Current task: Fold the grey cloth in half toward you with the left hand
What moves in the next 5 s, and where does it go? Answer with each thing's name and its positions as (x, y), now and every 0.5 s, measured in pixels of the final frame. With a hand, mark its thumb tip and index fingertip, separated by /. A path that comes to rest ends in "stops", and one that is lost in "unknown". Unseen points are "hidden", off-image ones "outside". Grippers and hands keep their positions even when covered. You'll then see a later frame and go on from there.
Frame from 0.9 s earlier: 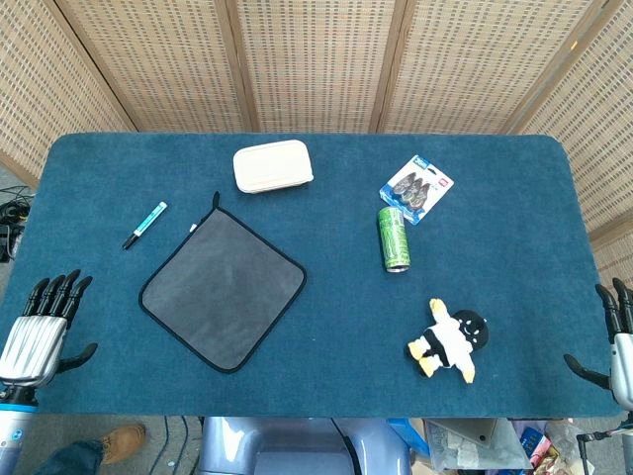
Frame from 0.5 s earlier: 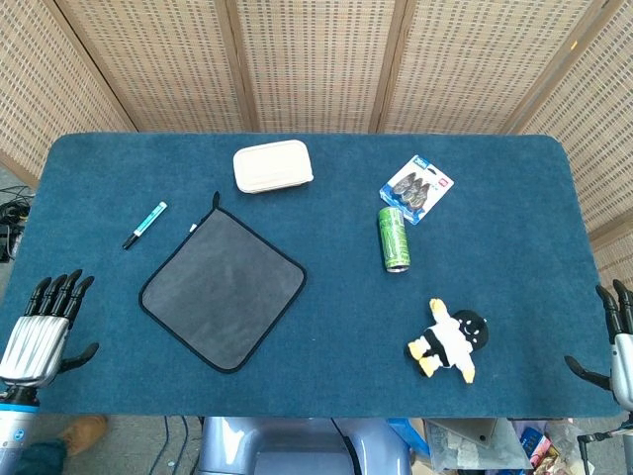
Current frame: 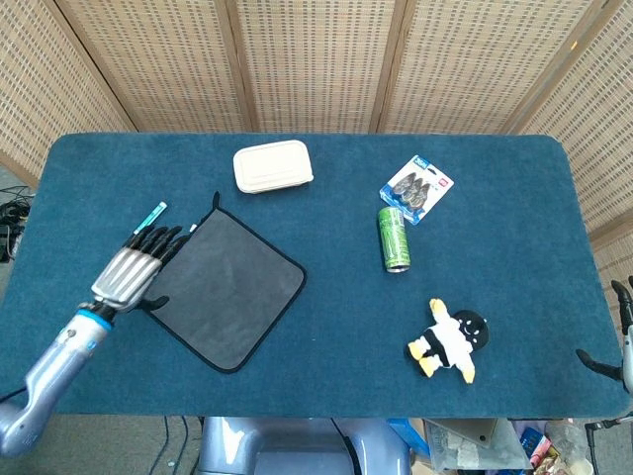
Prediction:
grey cloth with green underside: (223, 289) (223, 289) (223, 289) (223, 289) (222, 289) (222, 289) (222, 289) (221, 290) (213, 296) (205, 303) (203, 307)
left robot hand: (167, 298)/(189, 237) (234, 256)/(255, 221) (252, 258)/(271, 229) (260, 259)/(279, 233) (262, 257)/(275, 238) (259, 254)/(265, 247) (260, 255)/(264, 248) (256, 258)/(260, 251) (229, 280)/(234, 272) (205, 305)/(209, 297) (195, 320)/(201, 313)
right robot hand: (578, 350)/(612, 281) (591, 349)/(631, 282) (596, 350)/(631, 283) (598, 350)/(631, 283) (596, 350)/(631, 283) (595, 350)/(631, 283) (595, 351)/(631, 283) (593, 351)/(631, 284) (590, 352)/(628, 285) stops

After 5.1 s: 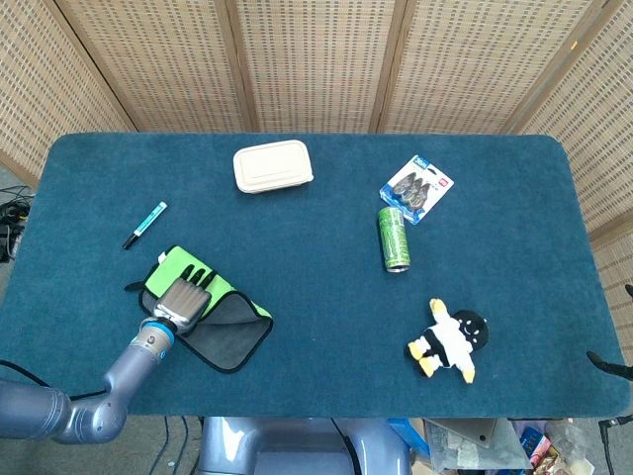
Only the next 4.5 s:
left robot hand: (194, 323)/(200, 316) (185, 334)/(191, 328) (188, 337)/(194, 330) (191, 335)/(208, 312) (204, 330)/(230, 291) (224, 328)/(246, 298) (228, 324)/(242, 301) (228, 324)/(235, 314) (223, 345)/(229, 337) (218, 363)/(251, 324)

